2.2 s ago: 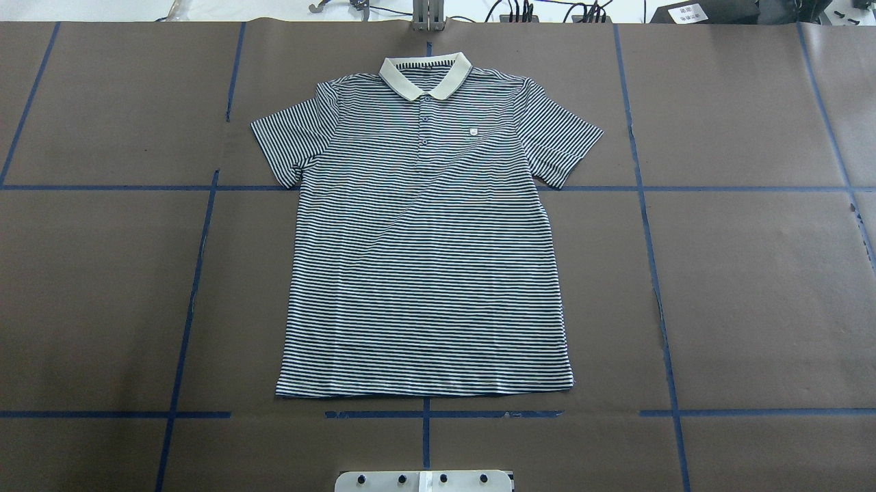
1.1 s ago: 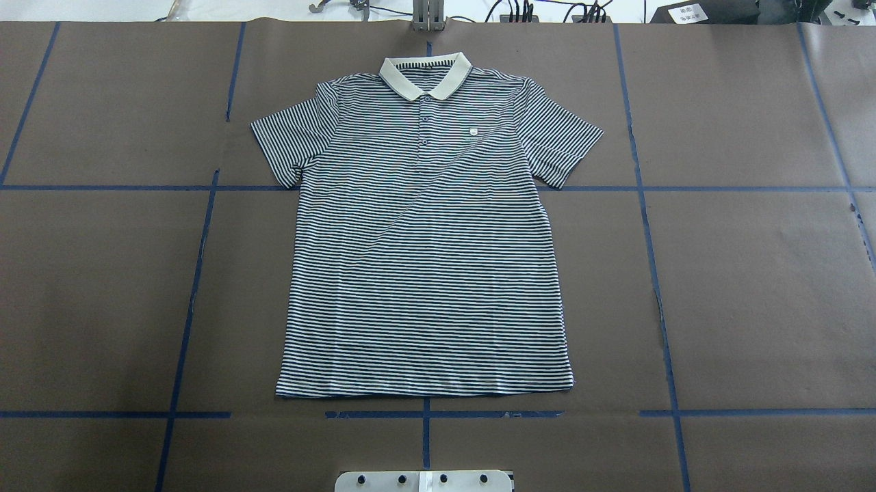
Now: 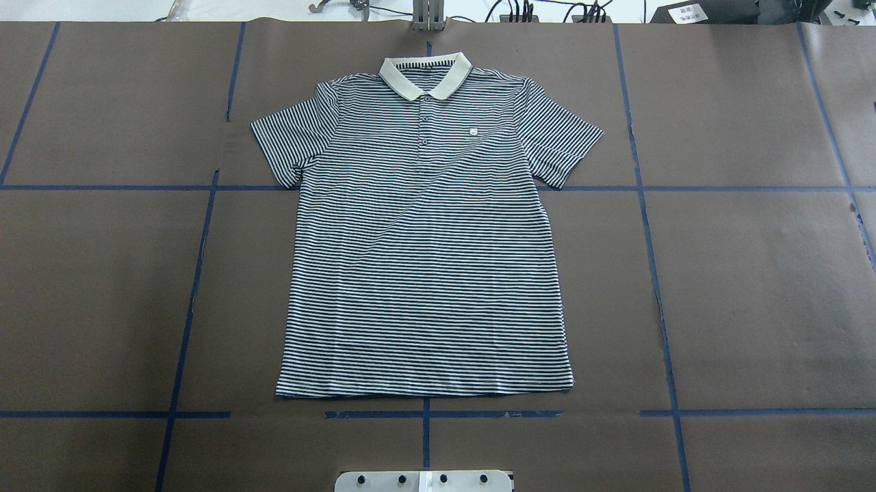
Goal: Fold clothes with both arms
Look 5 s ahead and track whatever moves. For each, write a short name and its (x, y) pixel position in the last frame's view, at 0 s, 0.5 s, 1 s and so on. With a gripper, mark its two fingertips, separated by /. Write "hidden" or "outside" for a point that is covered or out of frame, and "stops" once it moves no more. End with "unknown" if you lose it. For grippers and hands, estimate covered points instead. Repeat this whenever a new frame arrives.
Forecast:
robot's right gripper: (795, 91)/(843, 83) (635, 83)/(682, 85) (601, 105)/(629, 107) (592, 126)/(616, 127) (583, 128)/(605, 129) (584, 131)/(605, 132) (587, 133)/(607, 133) (593, 130)/(593, 130) (555, 109)/(555, 109) (482, 111)/(483, 111) (458, 116)/(459, 116)

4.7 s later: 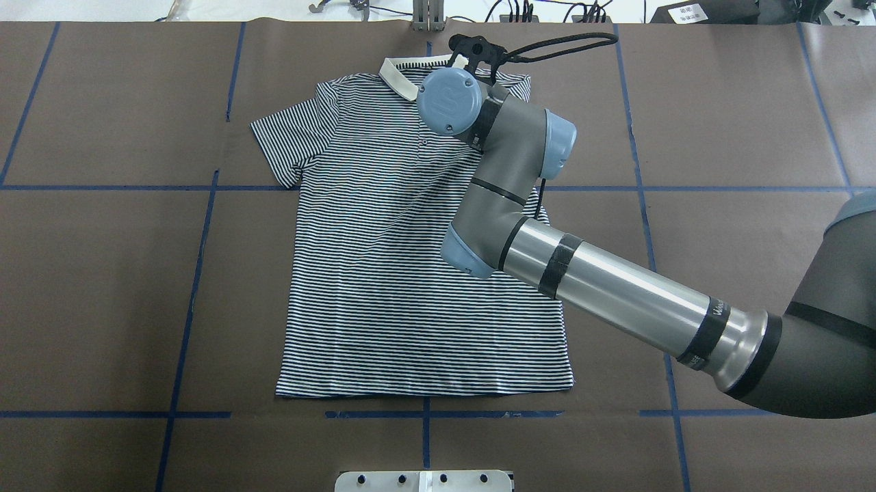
robot's left gripper: outside outside outside outside (79, 60)/(121, 83) (189, 101)/(222, 102) (241, 107)/(267, 105) (250, 122)/(273, 122) (248, 121)/(270, 122) (249, 123)/(269, 124) (262, 127)/(264, 127)
robot's right gripper: (471, 113)/(471, 113) (452, 116)/(460, 118) (455, 95)/(496, 99) (495, 66)/(547, 65) (582, 44)/(635, 37) (684, 48)/(735, 34) (697, 56)/(746, 41) stops

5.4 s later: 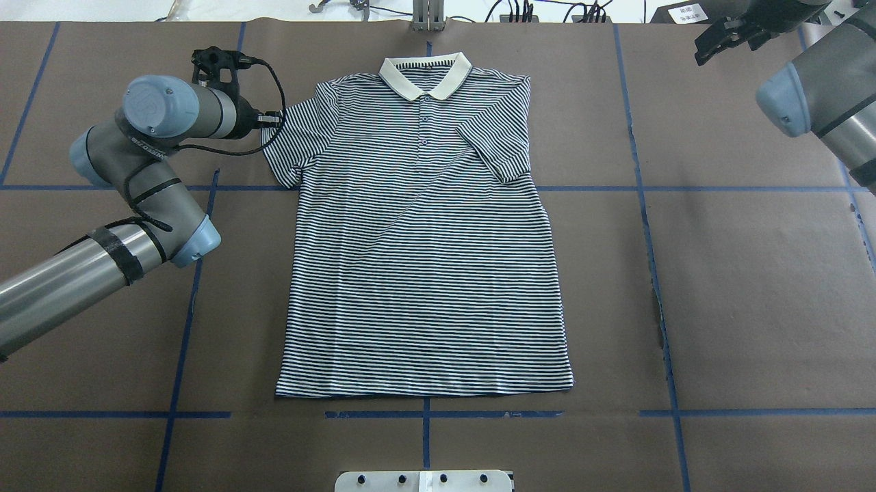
robot's left gripper: (270, 122)/(271, 122) (306, 105)/(307, 105) (361, 112)/(361, 112) (365, 115)/(378, 115) (348, 129)/(396, 131) (307, 186)/(355, 192) (272, 273)/(321, 280) (271, 363)/(308, 363) (276, 384)/(302, 383) stops
robot's right gripper: (699, 59)/(749, 44) (699, 58)/(749, 43) (699, 59)/(748, 44) (697, 59)/(746, 45) (649, 74)/(700, 67) (564, 183)/(617, 189) (540, 302)/(594, 312) (535, 322)/(589, 333) stops

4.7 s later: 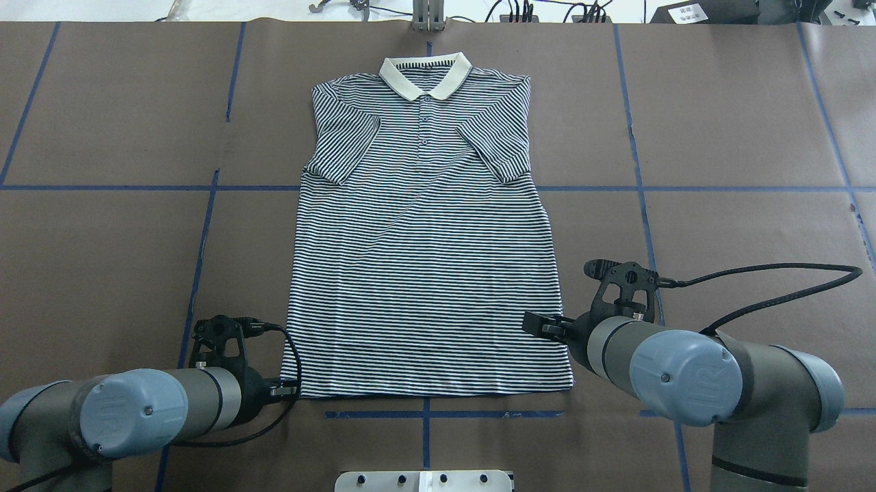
striped polo shirt: (424, 235) (424, 235) (424, 235) (424, 235) (424, 235) (424, 235) (424, 235) (425, 240) (434, 283) (436, 283) (433, 238)
robot's left gripper: (275, 385)/(299, 385) (278, 386)/(298, 385) (288, 386)/(289, 386) (292, 386)/(293, 386) (297, 385)/(298, 385) (300, 385)/(301, 385) (300, 384)/(301, 384) (304, 383)/(305, 383) (279, 409)/(280, 409) (256, 359)/(258, 359) (259, 233)/(261, 233)
robot's right gripper: (536, 320)/(590, 331) (536, 319)/(590, 331) (537, 320)/(591, 331) (531, 338)/(578, 351) (544, 360)/(577, 368) (548, 367)/(581, 374) (554, 369)/(567, 373) (557, 369)/(558, 369) (596, 389)/(598, 389) (631, 370)/(633, 371) (607, 256)/(609, 257)

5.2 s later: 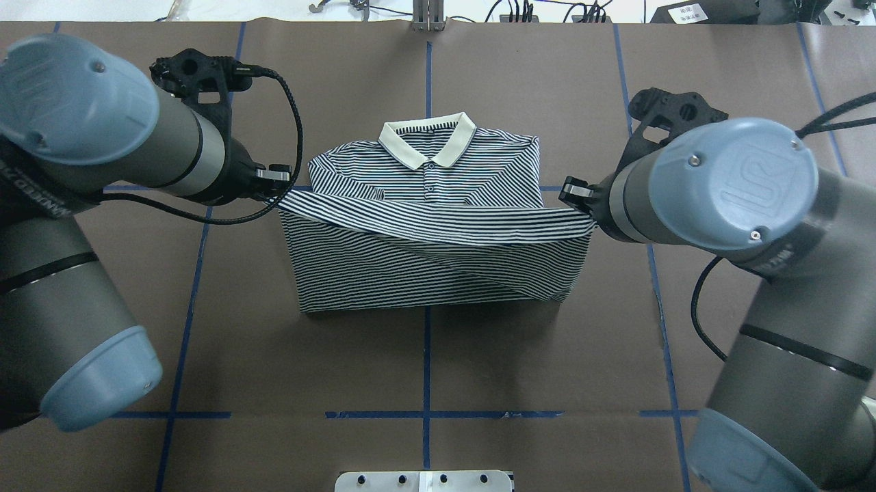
striped polo shirt: (431, 219) (430, 216) (430, 213) (430, 213) (430, 213) (430, 213) (430, 213) (430, 213) (430, 213) (430, 211) (395, 197)
robot's left gripper: (264, 194)/(265, 194) (288, 145)/(289, 145) (298, 137)/(299, 137) (297, 145)/(298, 145) (278, 145)/(312, 150) (254, 184)/(302, 191) (291, 266)/(320, 265) (306, 286)/(321, 285) (314, 287)/(315, 287) (292, 253)/(293, 253) (250, 171)/(250, 171)
robot's right gripper: (597, 215)/(599, 216) (563, 157)/(564, 158) (542, 150)/(543, 150) (547, 160)/(548, 160) (531, 151)/(562, 155) (543, 143)/(593, 146) stops

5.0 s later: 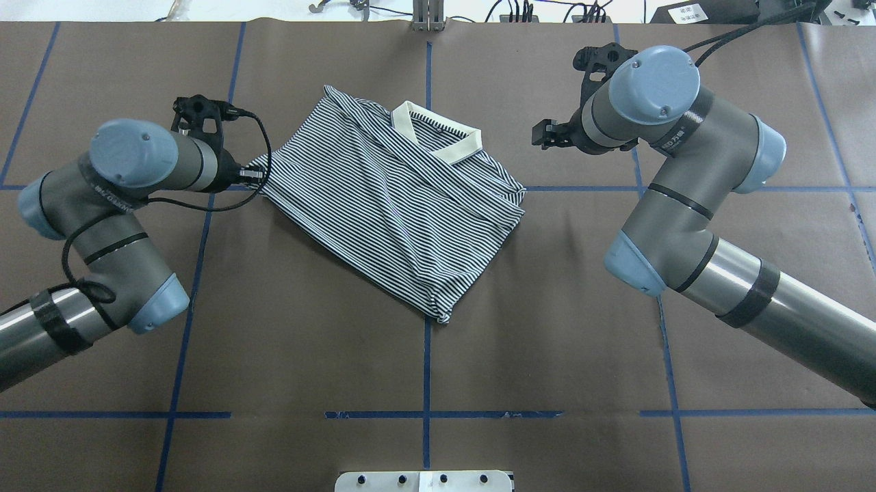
striped polo shirt: (397, 200) (378, 175) (363, 164) (363, 164) (363, 164) (363, 164) (363, 164) (363, 164) (365, 165) (384, 175) (422, 196)
robot's left gripper: (251, 179)/(252, 179) (260, 103)/(261, 103) (240, 83)/(250, 86) (215, 86)/(257, 96) (213, 89)/(258, 99) stops
robot's right gripper: (545, 144)/(596, 147) (546, 143)/(597, 147) (529, 147)/(579, 155) (465, 140)/(507, 156) (444, 134)/(467, 144) (446, 139)/(469, 149) (447, 145)/(470, 156) (456, 148)/(463, 152) (459, 152)/(461, 153) (496, 195)/(498, 196) (525, 217)/(527, 218)

